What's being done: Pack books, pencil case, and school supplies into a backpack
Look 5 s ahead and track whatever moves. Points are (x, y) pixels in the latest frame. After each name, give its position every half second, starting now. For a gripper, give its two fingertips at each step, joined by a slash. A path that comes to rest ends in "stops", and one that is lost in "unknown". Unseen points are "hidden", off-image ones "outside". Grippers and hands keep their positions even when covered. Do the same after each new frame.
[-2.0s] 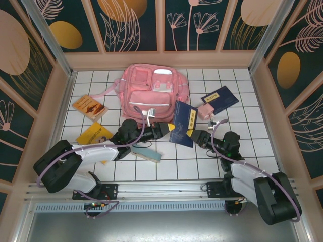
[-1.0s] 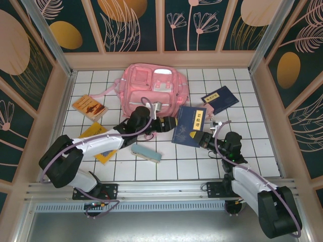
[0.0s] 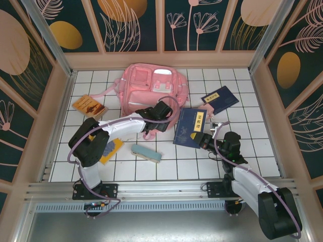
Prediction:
navy blue book with yellow label: (190, 128) (190, 128) (188, 129) (179, 130) (174, 120) (178, 124) (178, 124) (177, 124) (174, 119) (167, 108) (160, 99)
pink backpack: (153, 97) (153, 97) (153, 97) (154, 99) (154, 98) (154, 97) (154, 97) (154, 97) (155, 100) (157, 103) (158, 105)
robot's left gripper: (152, 115)/(165, 121) (156, 117)/(165, 122) (162, 115)/(162, 115) (165, 96)/(166, 96) (161, 92)/(169, 95) (159, 112)/(169, 117) (159, 113)/(172, 122) (164, 116)/(167, 118) (168, 104)/(169, 104) (172, 95)/(172, 95) (171, 92)/(172, 92)
robot's right gripper: (191, 133)/(192, 134) (192, 133)/(192, 133) (192, 133)/(192, 133) (180, 135)/(181, 135) (175, 123)/(175, 123) (179, 127)/(180, 127) (179, 127)/(179, 128) (179, 128)/(179, 128) (175, 124)/(175, 124) (168, 111)/(168, 111) (165, 97)/(165, 98)

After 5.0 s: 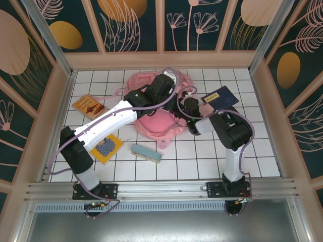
pink backpack: (158, 105) (156, 105) (155, 106) (154, 106) (156, 102) (156, 100) (156, 98) stops
yellow picture book: (99, 143) (99, 143) (99, 143) (99, 143) (99, 143) (99, 143) (99, 143) (99, 143) (99, 143) (101, 139) (106, 134)
robot's left gripper: (171, 92)/(172, 92) (169, 90)/(170, 90) (168, 88)/(169, 88) (168, 86)/(168, 86) (172, 88)/(172, 88) (167, 89)/(175, 92) (122, 99)/(141, 95) (95, 137)/(104, 126) (86, 155)/(91, 140) (87, 148)/(95, 136) (95, 134)/(104, 123)
robot's right gripper: (165, 98)/(165, 98) (157, 85)/(160, 91) (162, 92)/(166, 101) (171, 103)/(175, 110) (187, 113)/(192, 119) (182, 119)/(188, 123) (160, 121)/(168, 120) (132, 120)/(141, 117) (110, 125)/(119, 121) (114, 129)/(122, 125) (117, 128)/(125, 125)

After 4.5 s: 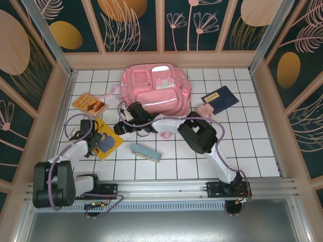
yellow picture book: (101, 139) (106, 134) (111, 129) (111, 128) (111, 127) (112, 125) (112, 125) (113, 124) (114, 123) stops
robot's left gripper: (87, 148)/(95, 135) (95, 134)/(104, 123) (99, 133)/(105, 126) (99, 132)/(104, 126) (99, 132)/(104, 126) (100, 131)/(104, 125) (100, 131)/(104, 125) (100, 131)/(105, 125) (102, 129)/(105, 125) stops
robot's right gripper: (114, 129)/(123, 125) (117, 128)/(125, 125) (116, 126)/(124, 124) (117, 123)/(124, 123) (117, 122)/(122, 121) (107, 126)/(111, 125) (114, 124)/(121, 121) (114, 114)/(122, 110) (117, 120)/(124, 115) (121, 121)/(126, 118) (121, 121)/(126, 118)

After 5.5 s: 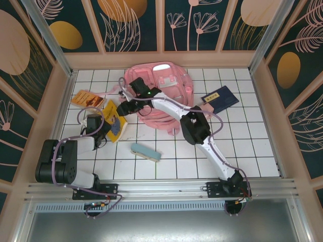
yellow picture book: (112, 122) (112, 122) (113, 122) (127, 118) (151, 113) (171, 112) (188, 118) (200, 123) (195, 125) (188, 125) (175, 119)
robot's left gripper: (104, 127)/(106, 123) (105, 126)/(108, 123) (106, 126)/(109, 123) (106, 130)/(112, 123) (103, 121)/(109, 113) (126, 108)/(136, 104) (161, 110)/(170, 112) (164, 114)/(172, 118) (168, 112)/(168, 112) (162, 95)/(163, 95) (160, 99)/(161, 99)
robot's right gripper: (115, 114)/(119, 112) (110, 117)/(113, 115) (117, 120)/(119, 119) (119, 122)/(121, 121) (137, 112)/(139, 112) (183, 119)/(184, 119) (203, 124)/(205, 124) (201, 129)/(203, 129) (198, 130)/(199, 131) (190, 132)/(190, 133) (176, 122)/(177, 123)

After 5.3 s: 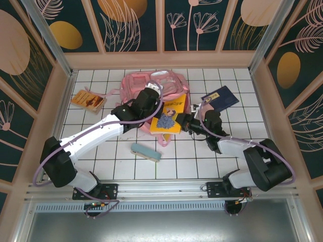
yellow picture book: (168, 115) (173, 117) (170, 113) (165, 107) (158, 100) (157, 100) hidden hidden hidden hidden hidden
robot's left gripper: (159, 100)/(160, 100) (159, 98)/(160, 98) (160, 100)/(161, 100) (162, 101)/(162, 101) (161, 103)/(162, 103) (158, 102)/(158, 102) (156, 105)/(162, 106) (128, 94)/(146, 92) (95, 104)/(102, 98) (84, 112)/(89, 106) (87, 107)/(91, 102)
robot's right gripper: (172, 116)/(173, 117) (178, 119)/(179, 120) (175, 115)/(175, 116) (171, 105)/(172, 106) (159, 99)/(160, 101) (164, 102)/(170, 109) (180, 116)/(187, 120) (175, 117)/(186, 119) (158, 116)/(170, 115) stops

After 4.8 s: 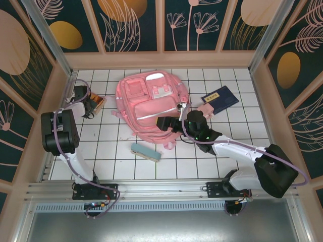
orange paperback book: (89, 101) (90, 100) (96, 113) (100, 124) (101, 126) (100, 124) (100, 125) (101, 125) (98, 122) (94, 119) (91, 116)
robot's left gripper: (86, 109)/(90, 103) (89, 106)/(90, 104) (90, 113)/(90, 113) (96, 133)/(96, 131) (95, 137)/(99, 131) (97, 130)/(97, 130) (98, 133)/(98, 133) (98, 133)/(98, 132) (98, 133)/(99, 132) (98, 133)/(99, 133) (91, 129)/(97, 119)
robot's right gripper: (156, 118)/(168, 116) (156, 118)/(167, 115) (156, 119)/(168, 117) (144, 121)/(156, 117) (114, 119)/(126, 113) (102, 116)/(115, 111) (105, 119)/(114, 117) (102, 119)/(112, 117) (101, 122)/(108, 120) (103, 121)/(104, 121) (97, 115)/(99, 114)

